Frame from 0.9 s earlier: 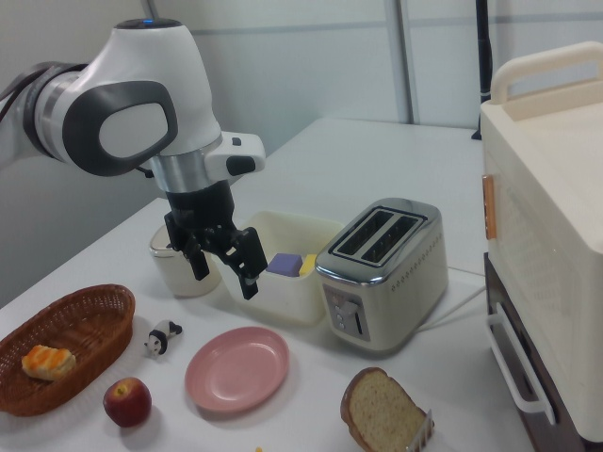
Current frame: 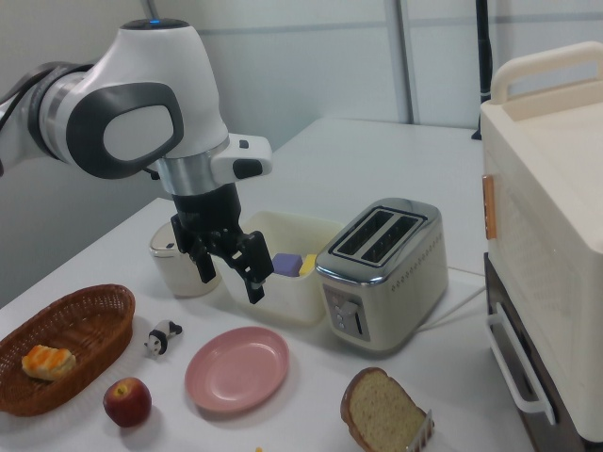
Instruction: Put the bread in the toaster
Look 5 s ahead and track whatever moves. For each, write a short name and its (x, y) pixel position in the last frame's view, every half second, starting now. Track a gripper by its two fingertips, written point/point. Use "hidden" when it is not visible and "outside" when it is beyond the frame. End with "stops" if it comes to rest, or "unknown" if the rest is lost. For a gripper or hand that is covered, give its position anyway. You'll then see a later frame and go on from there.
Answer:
slice of bread: (385, 416) (385, 416) (385, 416) (385, 416) (385, 416) (385, 416) (386, 416) (386, 416) (387, 416) (395, 377) (396, 326)
gripper: (258, 300)/(213, 281) (260, 300)/(215, 282) (259, 301)/(214, 283) (262, 306)/(217, 289) (268, 305)/(223, 289) (320, 317)/(274, 308) (373, 360)/(326, 353) (383, 386)/(339, 382) (376, 395)/(357, 394) (376, 383)/(370, 383) (370, 296)/(365, 296)

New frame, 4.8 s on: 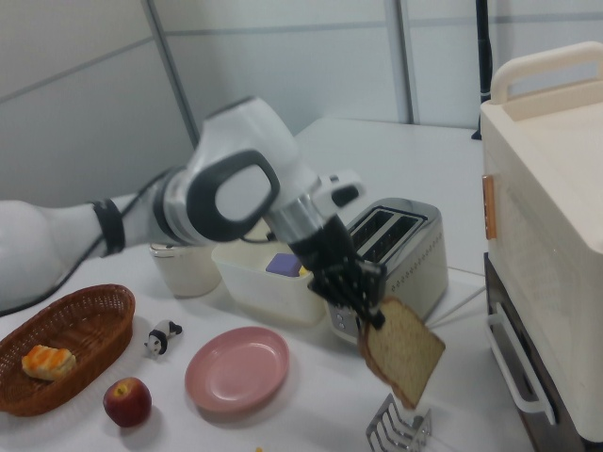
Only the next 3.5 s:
slice of bread: (399, 351) (389, 278) (378, 205) (371, 211) (364, 220) (356, 230) (370, 234) (384, 237)
gripper: (382, 326)/(377, 326) (359, 228)/(355, 227) (359, 193)/(355, 191) (345, 205)/(342, 203) (352, 222)/(349, 220) (333, 229)/(329, 226) (355, 227)/(332, 201) (361, 230)/(332, 200)

